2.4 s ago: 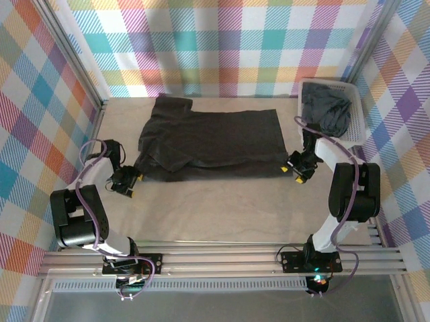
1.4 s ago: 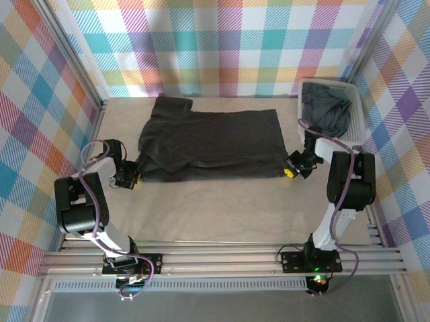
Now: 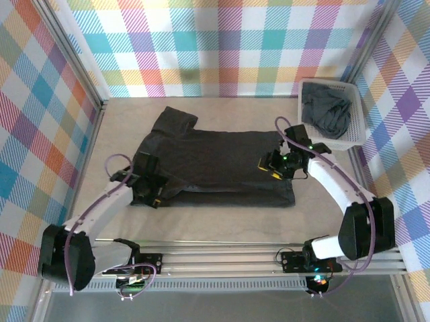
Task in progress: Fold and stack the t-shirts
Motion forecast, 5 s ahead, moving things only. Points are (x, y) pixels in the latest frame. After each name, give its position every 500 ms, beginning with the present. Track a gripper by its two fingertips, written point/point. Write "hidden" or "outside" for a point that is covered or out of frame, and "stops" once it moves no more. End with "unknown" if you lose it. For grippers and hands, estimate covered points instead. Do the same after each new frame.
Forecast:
robot's left gripper: (158, 200)/(164, 184) (168, 198)/(170, 188) (170, 185)/(170, 184) (186, 168)/(186, 168) (183, 165)/(199, 162) (153, 184)/(168, 167) (163, 177)/(166, 172) (156, 177)/(161, 170) (156, 180)/(161, 174) (159, 178)/(159, 177) (160, 159)/(161, 159)
robot's right gripper: (262, 167)/(272, 172) (256, 168)/(264, 173) (256, 168)/(264, 172) (256, 169)/(263, 173) (256, 169)/(263, 173) (250, 169)/(258, 174) (250, 167)/(257, 173) (249, 167)/(257, 172) (241, 158)/(247, 164) stops

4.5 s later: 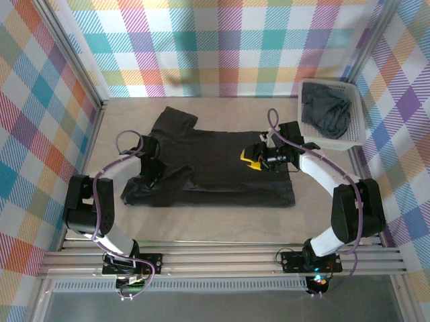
black t-shirt: (206, 166) (206, 166) (206, 166) (206, 166) (206, 166) (206, 166) (206, 165) (206, 165) (202, 168) (190, 178) (190, 178)
robot's left gripper: (159, 178)/(159, 177) (160, 159)/(161, 159) (159, 153)/(161, 151) (154, 156)/(160, 144) (162, 167)/(168, 154) (166, 155)/(172, 142) (171, 148)/(177, 136) (159, 162)/(163, 155) (148, 193)/(151, 189) (130, 201)/(137, 191) (134, 124)/(142, 115)
robot's right gripper: (241, 158)/(247, 163) (242, 159)/(248, 164) (243, 160)/(248, 166) (243, 161)/(248, 166) (242, 161)/(248, 166) (242, 161)/(248, 167) (243, 162)/(248, 167) (261, 172)/(264, 174) (264, 189)/(267, 190) (254, 196)/(258, 197) (261, 137)/(269, 140)

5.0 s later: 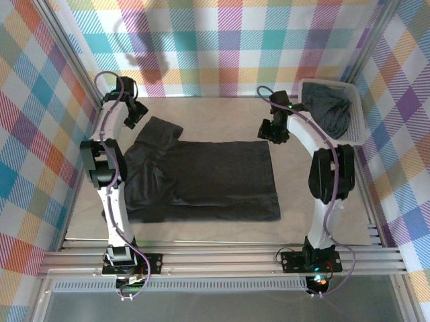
black t-shirt: (190, 178) (190, 178) (190, 178) (190, 178) (190, 178) (190, 178) (190, 179) (191, 181) (192, 186) (194, 191) (194, 194)
robot's left gripper: (134, 123)/(142, 114) (139, 113)/(149, 106) (149, 121)/(160, 116) (151, 124)/(153, 123) (151, 118)/(151, 118) (154, 115)/(154, 115) (157, 117)/(157, 116) (152, 131)/(152, 131) (132, 154)/(133, 154) (127, 194)/(127, 193) (125, 196)/(125, 195)
robot's right gripper: (261, 137)/(269, 140) (259, 138)/(267, 140) (259, 138)/(267, 141) (257, 137)/(266, 140) (261, 136)/(268, 139) (261, 140)/(268, 142) (263, 142)/(266, 144) (264, 142)/(264, 142) (267, 149)/(267, 149) (272, 176)/(272, 176) (274, 176)/(274, 176)

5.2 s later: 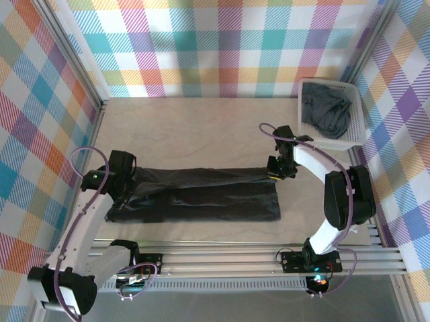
black t-shirt: (194, 195) (194, 195) (193, 196) (193, 196) (193, 196) (194, 189) (197, 173) (199, 163) stops
robot's left gripper: (123, 195)/(123, 195) (127, 202)/(127, 202) (129, 203)/(130, 203) (128, 213)/(140, 203) (122, 178)/(132, 166) (128, 167)/(129, 167) (132, 148)/(133, 147) (143, 144)/(151, 136) (157, 166)/(166, 161) (162, 171)/(162, 171) (172, 176)/(172, 176)
robot's right gripper: (273, 176)/(273, 176) (273, 181)/(280, 183) (262, 181)/(265, 182) (263, 186)/(265, 187) (258, 175)/(262, 176) (260, 165)/(263, 166) (262, 143)/(266, 145) (248, 125)/(256, 128) (228, 135)/(235, 139) stops

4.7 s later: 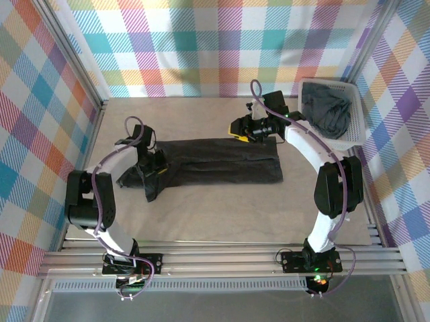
robot's left gripper: (165, 169)/(165, 169) (177, 183)/(177, 182) (183, 187)/(189, 181) (140, 175)/(143, 171) (139, 186)/(141, 183) (147, 204)/(151, 197) (148, 195)/(148, 194) (136, 162)/(137, 161) (130, 170)/(131, 169) (121, 169)/(127, 164) (146, 170)/(148, 168)
robot's right gripper: (229, 132)/(235, 136) (230, 137)/(236, 140) (230, 140)/(236, 144) (223, 143)/(228, 147) (216, 147)/(221, 150) (216, 148)/(221, 151) (216, 149)/(221, 152) (217, 150)/(222, 153) (217, 150)/(222, 153) (218, 151)/(224, 154) (247, 145)/(252, 147)

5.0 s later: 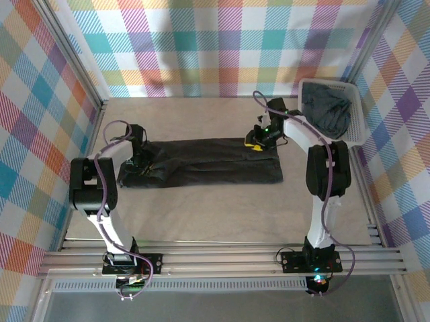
black t-shirt: (200, 162) (200, 156) (219, 160) (228, 161) (229, 161) (229, 161) (230, 162) (229, 158) (227, 143) (226, 138) (226, 137)
robot's left gripper: (146, 170)/(148, 167) (147, 153)/(150, 149) (190, 121)/(192, 118) (213, 110)/(217, 103) (194, 107)/(201, 99) (205, 227)/(217, 223) (217, 228)/(221, 226) (214, 216)/(215, 215) (208, 156)/(208, 155) (204, 145)/(209, 140) (196, 169)/(203, 159)
robot's right gripper: (246, 145)/(251, 147) (262, 155)/(268, 157) (256, 207)/(263, 208) (231, 204)/(240, 208) (261, 188)/(271, 193) (265, 210)/(275, 215) (262, 215)/(268, 218) (262, 209)/(262, 209) (254, 157)/(254, 157) (247, 138)/(251, 142) (258, 147)/(266, 154)

